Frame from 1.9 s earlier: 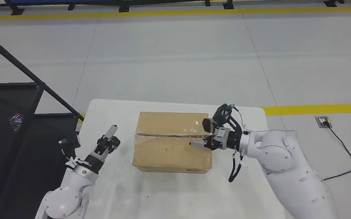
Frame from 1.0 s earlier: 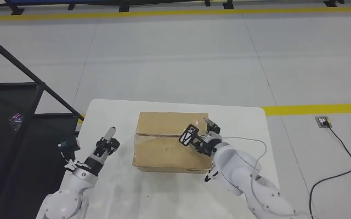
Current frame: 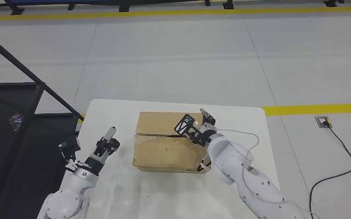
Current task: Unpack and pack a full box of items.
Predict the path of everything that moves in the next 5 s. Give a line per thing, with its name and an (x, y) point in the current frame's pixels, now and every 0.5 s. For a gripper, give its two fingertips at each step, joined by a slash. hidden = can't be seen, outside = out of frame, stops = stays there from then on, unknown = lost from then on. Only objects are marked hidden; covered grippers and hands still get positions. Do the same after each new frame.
robot's left gripper: (114, 140)/(114, 127) (114, 141)/(114, 128) (115, 140)/(114, 128) (114, 140)/(113, 127) (124, 135)/(125, 123) (136, 133)/(140, 120) (138, 132)/(142, 120) (140, 132)/(144, 119) stops
robot's right gripper: (184, 135)/(206, 109) (187, 128)/(202, 109) (189, 123)/(193, 117) (188, 121)/(188, 121) (190, 130)/(190, 130) (193, 134)/(193, 134) (192, 132)/(192, 132) (191, 137)/(197, 129) (189, 128)/(199, 118) (170, 138)/(170, 138) (166, 136)/(167, 136)

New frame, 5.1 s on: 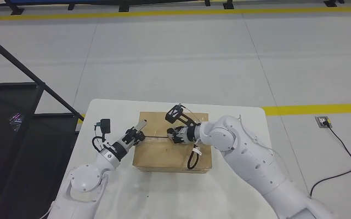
robot's left gripper: (141, 133)/(145, 120) (141, 133)/(146, 120) (138, 132)/(142, 120) (122, 133)/(123, 120) (122, 138)/(123, 124) (128, 140)/(131, 126) (132, 141)/(135, 128) (134, 141)/(137, 128) (130, 141)/(131, 128) (124, 140)/(124, 127) (122, 140)/(121, 127)
robot's right gripper: (167, 135)/(167, 135) (179, 135)/(179, 135) (191, 134)/(191, 134) (188, 131)/(188, 131) (190, 132)/(191, 133) (188, 135)/(188, 135) (178, 134)/(178, 134) (161, 135)/(161, 135) (151, 140)/(151, 140) (162, 137)/(162, 137) (183, 134)/(183, 134)

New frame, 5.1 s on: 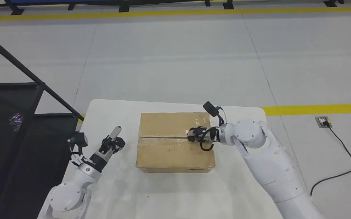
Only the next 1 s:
robot's left gripper: (120, 139)/(119, 126) (115, 138)/(113, 125) (108, 136)/(103, 124)
robot's right gripper: (187, 134)/(187, 134) (202, 134)/(202, 134) (215, 127)/(217, 129)

